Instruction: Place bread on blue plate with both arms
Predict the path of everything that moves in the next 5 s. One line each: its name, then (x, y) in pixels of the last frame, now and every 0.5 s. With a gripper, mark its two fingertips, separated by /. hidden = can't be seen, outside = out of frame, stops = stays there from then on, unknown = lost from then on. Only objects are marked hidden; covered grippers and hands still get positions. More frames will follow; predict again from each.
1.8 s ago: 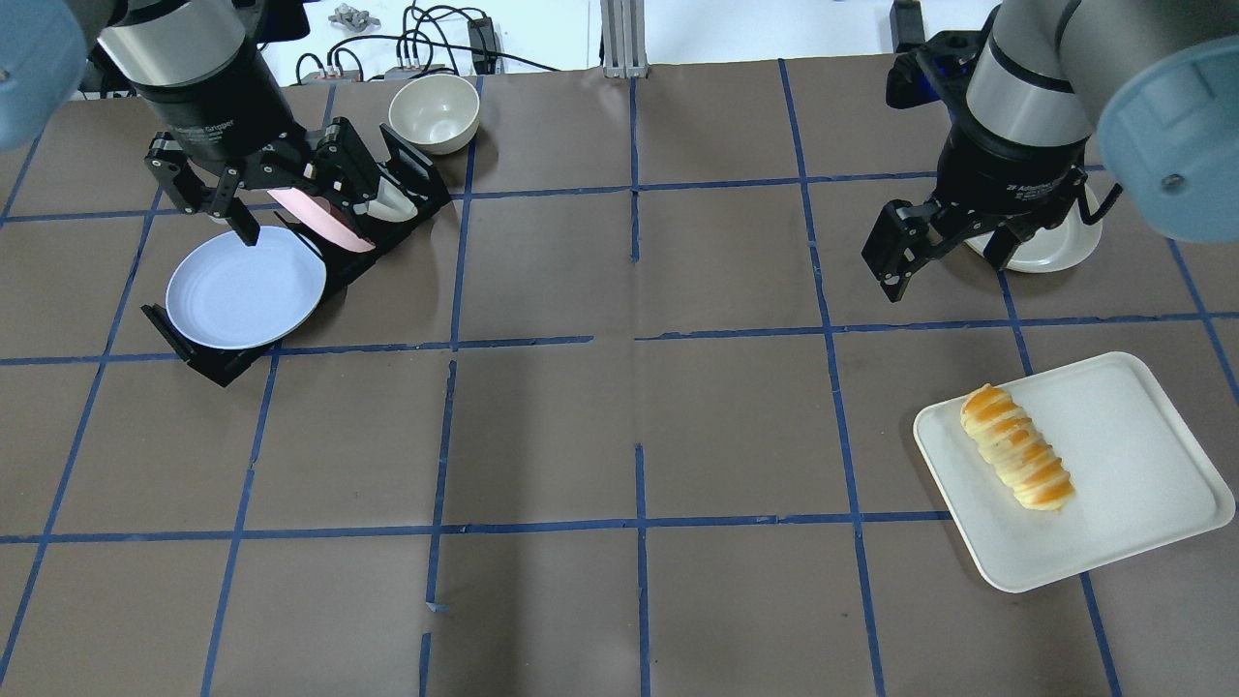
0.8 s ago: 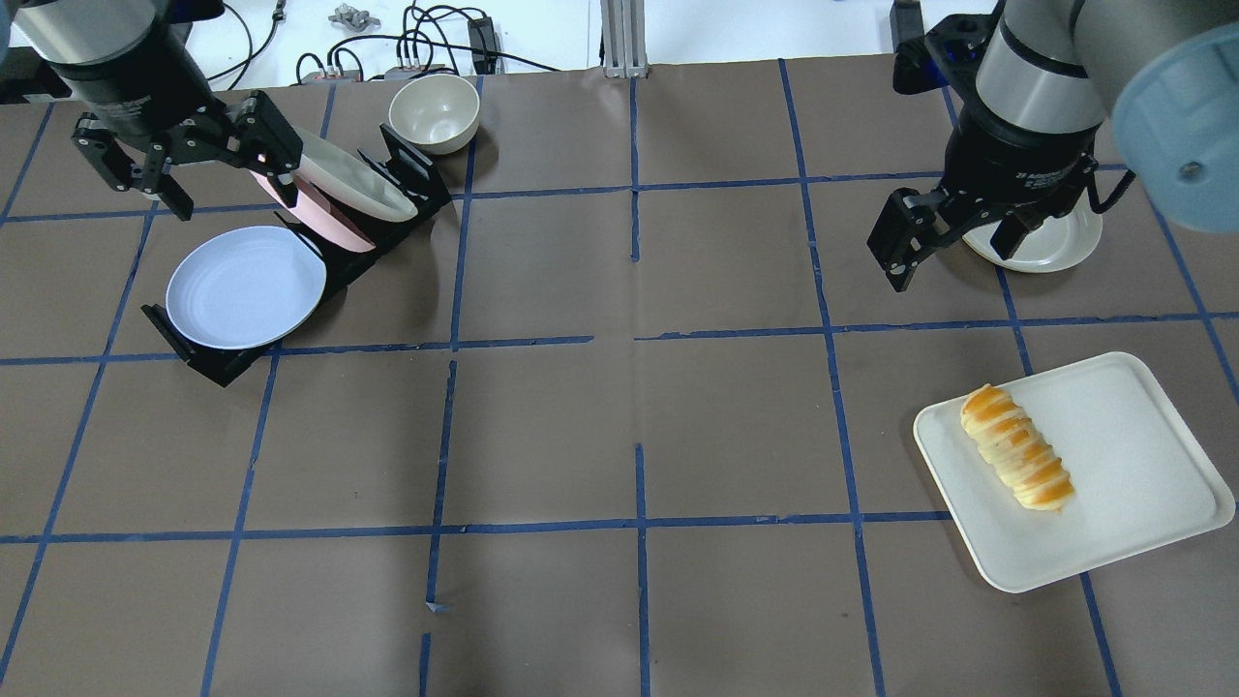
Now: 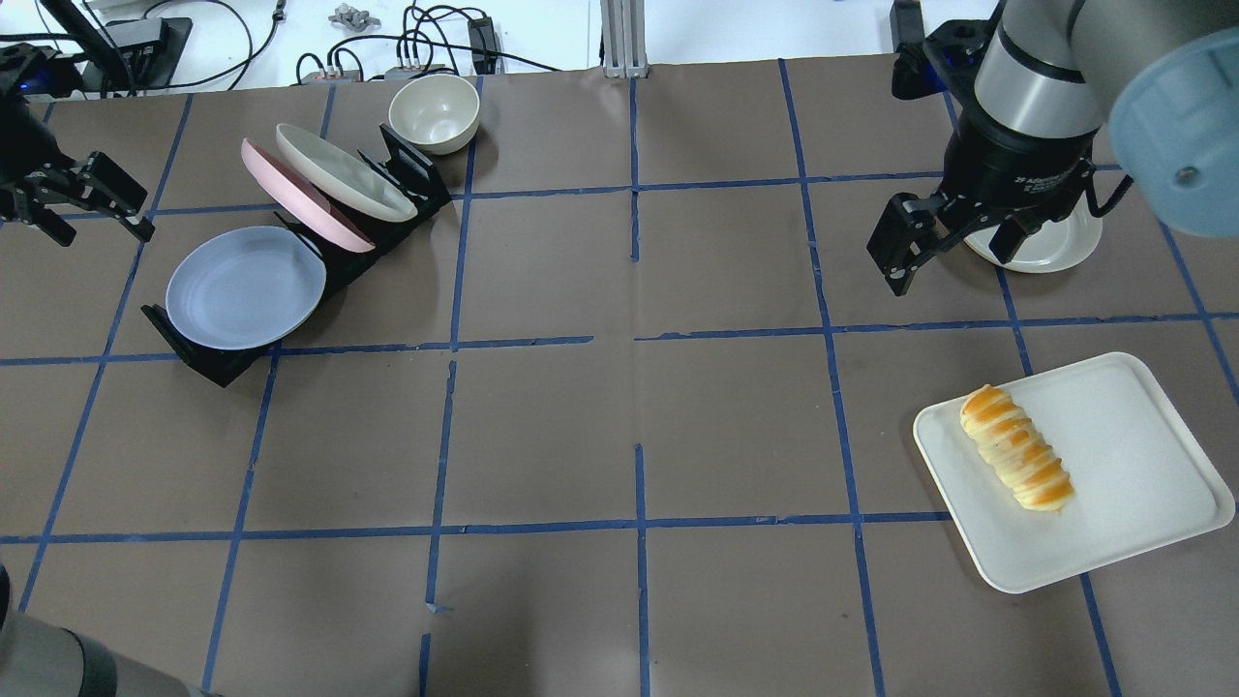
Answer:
robot's left gripper: (72, 237)/(146, 233) (109, 231)/(168, 233) (145, 242)/(197, 242) (166, 245)/(214, 242) (171, 247)/(219, 244) (176, 250)/(223, 245) (186, 259)/(231, 254) (204, 274)/(239, 266) (210, 270)/(217, 268) (197, 271)/(200, 271) (181, 265)/(183, 264)

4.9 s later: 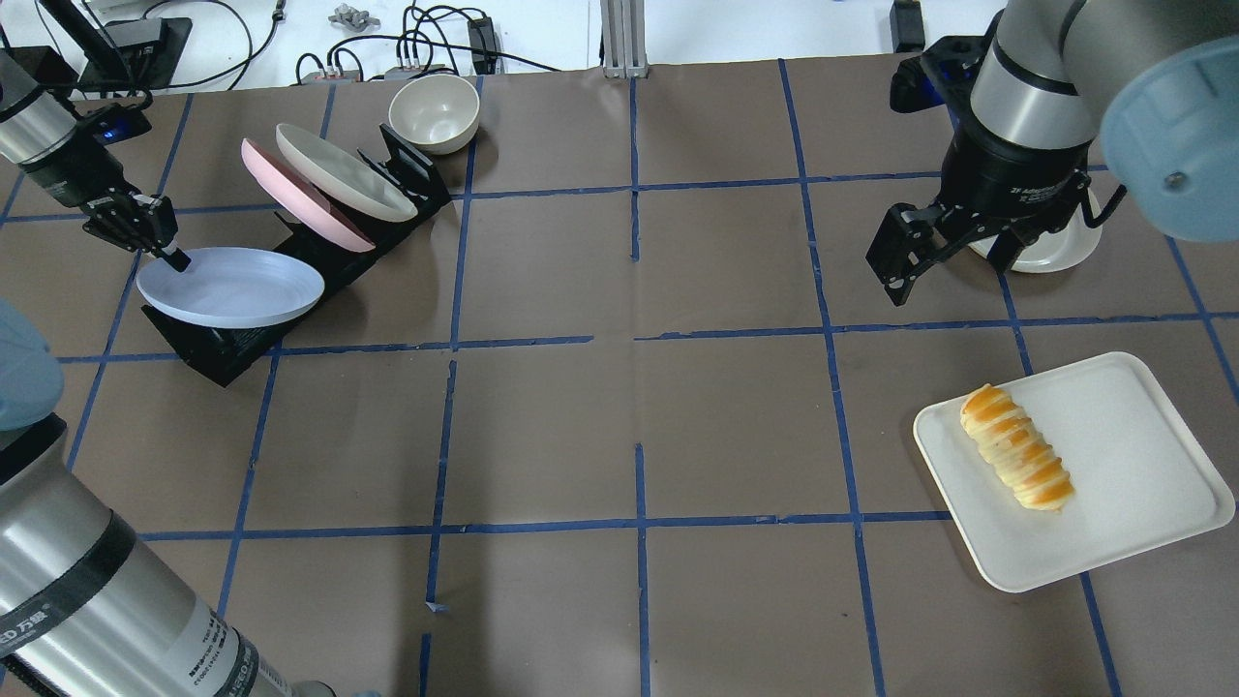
blue plate: (230, 287) (213, 288) (221, 296) (292, 299) (434, 279) (559, 253) (650, 243) (709, 260) (715, 307) (706, 334) (718, 350)
robot's left gripper: (183, 266)/(185, 265) (167, 267)/(170, 267) (152, 272)/(155, 272) (227, 282)/(231, 282) (361, 264)/(365, 263) (481, 242)/(484, 241) (577, 230)/(580, 229) (633, 246)/(637, 245) (640, 295)/(644, 295) (634, 317)/(637, 317) (603, 302)/(646, 289)
robot's right gripper: (898, 295)/(993, 267) (898, 294)/(993, 267) (898, 294)/(994, 266) (906, 291)/(1001, 264) (934, 287)/(1031, 264) (935, 286)/(1032, 264) (935, 285)/(1032, 264) (935, 285)/(1031, 264) (934, 287)/(1031, 266) (934, 287)/(1031, 266) (939, 320)/(1028, 297)

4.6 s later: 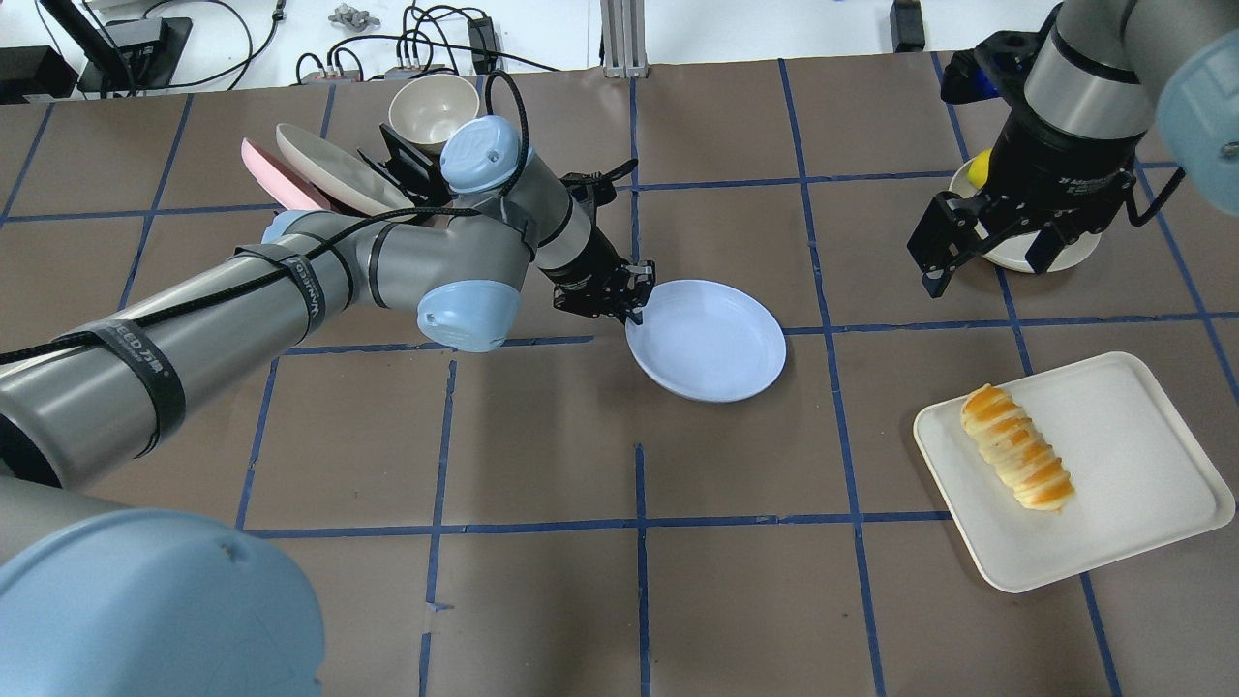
blue plate: (705, 339) (722, 353) stops
golden bread roll: (1016, 447) (1016, 447) (1016, 447) (1016, 447) (1015, 452) (1015, 461) (1017, 454) (1006, 423) (928, 412) (823, 408) (750, 375)
robot's left gripper: (633, 318)/(637, 317) (586, 292)/(636, 276) (429, 267)/(499, 245) (281, 270)/(369, 263) (244, 254)/(339, 248) (234, 238)/(329, 235) (230, 229)/(325, 225) (232, 229)/(327, 225) stops
robot's right gripper: (934, 288)/(1031, 267) (950, 325)/(1036, 301) (1002, 366)/(1067, 333) (1003, 411)/(1059, 372) (987, 448)/(1039, 415) (994, 451)/(1017, 437) (1011, 445)/(1018, 442) (1001, 400)/(1009, 397) (924, 391)/(932, 389) (803, 391)/(810, 389) (734, 356)/(740, 354)

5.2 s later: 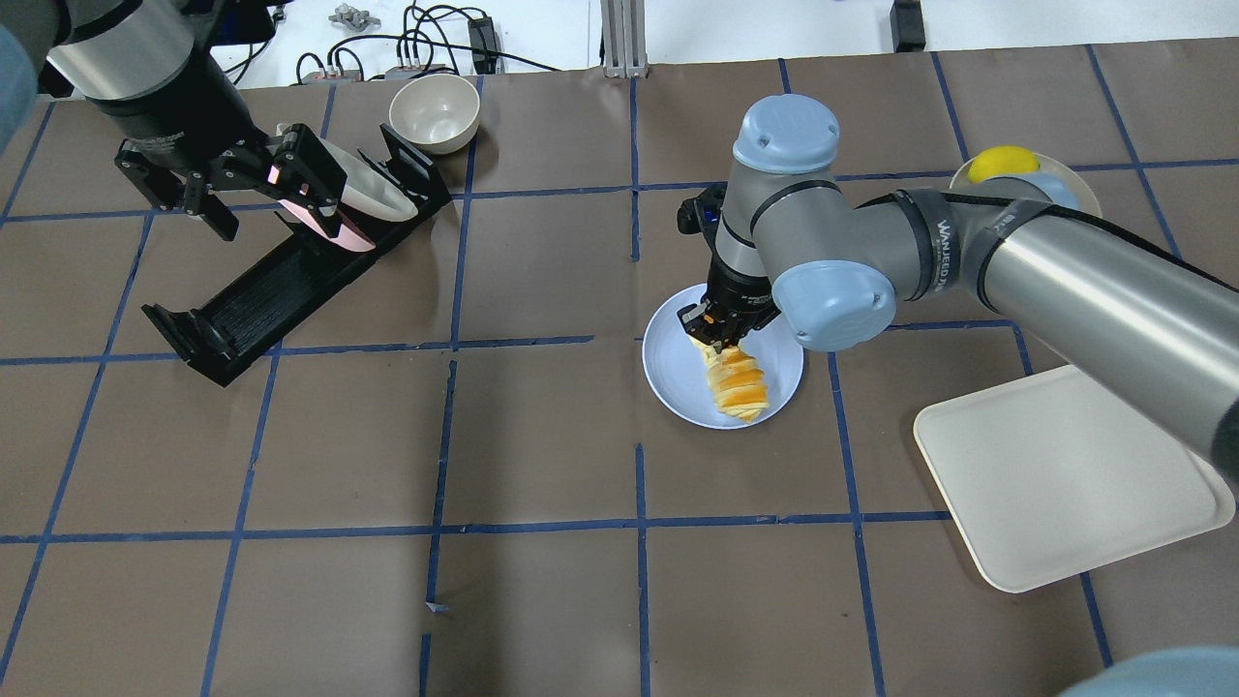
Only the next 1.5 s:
robot's right gripper: (725, 348)/(731, 346) (702, 345)/(744, 333) (715, 313)/(780, 293) (865, 291)/(936, 272)

